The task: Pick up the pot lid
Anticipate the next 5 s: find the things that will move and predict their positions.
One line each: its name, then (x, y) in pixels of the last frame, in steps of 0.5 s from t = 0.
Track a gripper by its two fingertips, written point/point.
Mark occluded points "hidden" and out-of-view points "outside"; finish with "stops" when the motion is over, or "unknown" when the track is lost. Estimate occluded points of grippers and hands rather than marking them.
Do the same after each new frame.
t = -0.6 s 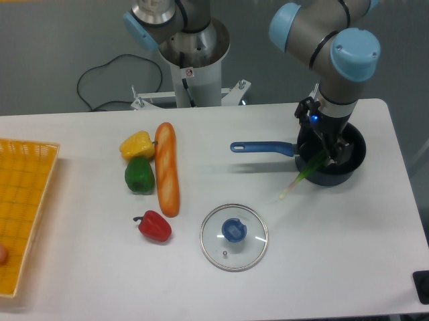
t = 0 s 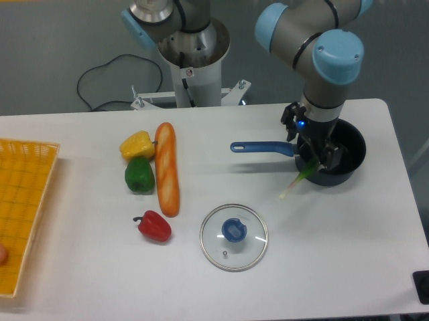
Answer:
gripper: (316, 167)/(292, 139) (301, 172)/(268, 150) (271, 186)/(237, 167) (257, 213)/(226, 191) (251, 228)/(222, 204) (249, 238)/(223, 213) (245, 239)/(220, 214) (244, 240)/(219, 215) (244, 242)/(220, 217) (243, 242)/(222, 220) (243, 242)/(223, 221)

